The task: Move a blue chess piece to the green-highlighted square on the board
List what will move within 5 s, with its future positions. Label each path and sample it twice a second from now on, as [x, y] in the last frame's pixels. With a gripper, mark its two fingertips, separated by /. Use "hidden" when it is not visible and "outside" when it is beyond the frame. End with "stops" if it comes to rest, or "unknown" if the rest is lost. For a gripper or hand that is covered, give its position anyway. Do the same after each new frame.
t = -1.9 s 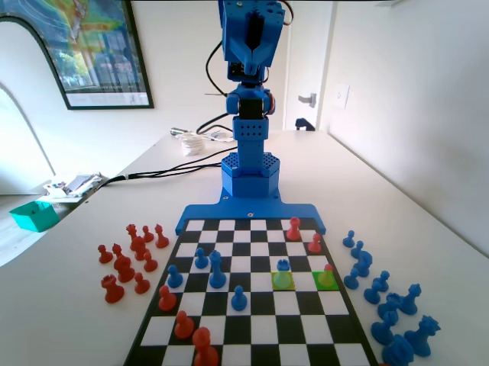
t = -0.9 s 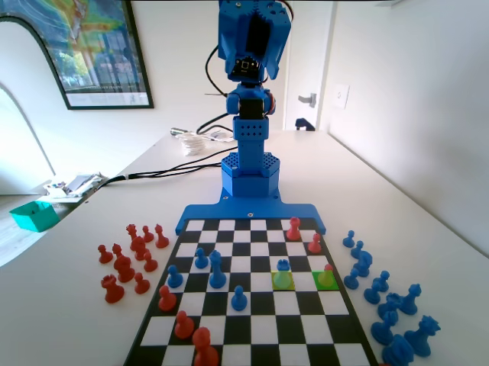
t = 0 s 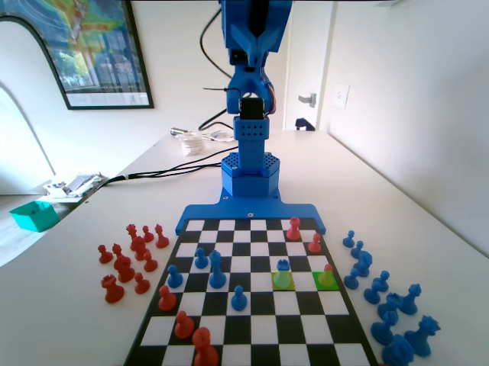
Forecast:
red pawn: [326, 277] [326, 277] [326, 277] [326, 277] [326, 277] [326, 277] [326, 277] [326, 277] [326, 277] [325, 275] [300, 261]
gripper: [263, 92]/[263, 92] [275, 134]/[275, 134] [307, 196]/[307, 196] [330, 246]/[324, 245] [338, 265]/[321, 263] [342, 285]/[324, 283] [333, 292]/[316, 290] [334, 292]/[319, 291] [336, 293]/[326, 292] [335, 293]/[331, 292] [328, 292]/[326, 292]

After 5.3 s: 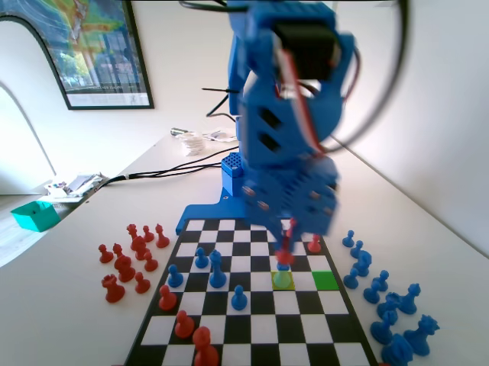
red pawn: [285, 252] [211, 213] [161, 216] [138, 246] [134, 278] [132, 298] [132, 305] stops
gripper: [308, 279]/[305, 279] [228, 234]/[226, 233] [174, 221]/[173, 220] [141, 258]/[140, 257] [134, 307]/[132, 306] [130, 326]/[128, 324] [129, 331]/[124, 324] [139, 306]/[131, 298] [184, 247]/[171, 243] [278, 242]/[264, 241] [298, 272]/[282, 273]

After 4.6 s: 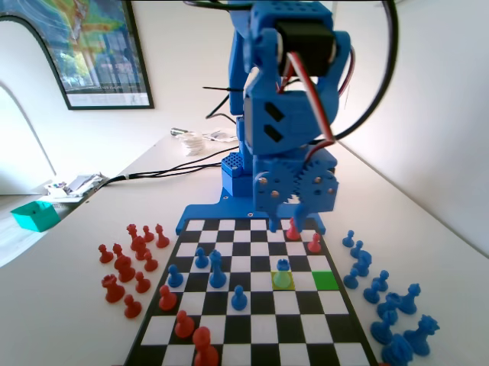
blue rook: [283, 274] [283, 274] [283, 274] [283, 275] [283, 272] [298, 264] [335, 258] [327, 272] stops
gripper: [287, 248]/[272, 247] [299, 278]/[283, 279] [292, 292]/[277, 293] [292, 298]/[277, 299] [292, 301]/[287, 301] [300, 283]/[294, 284] [344, 279]/[338, 280] [341, 295]/[335, 295] [340, 300]/[333, 301] [340, 302]/[312, 305] [359, 278]/[335, 279]

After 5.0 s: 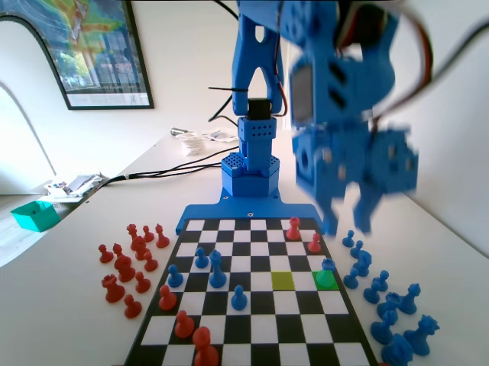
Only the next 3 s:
gripper: [359, 278]/[335, 279] [344, 151]/[344, 151] [280, 95]/[280, 95] [266, 106]/[266, 106] [262, 103]/[262, 103] [260, 97]/[260, 97] [260, 97]/[260, 97]

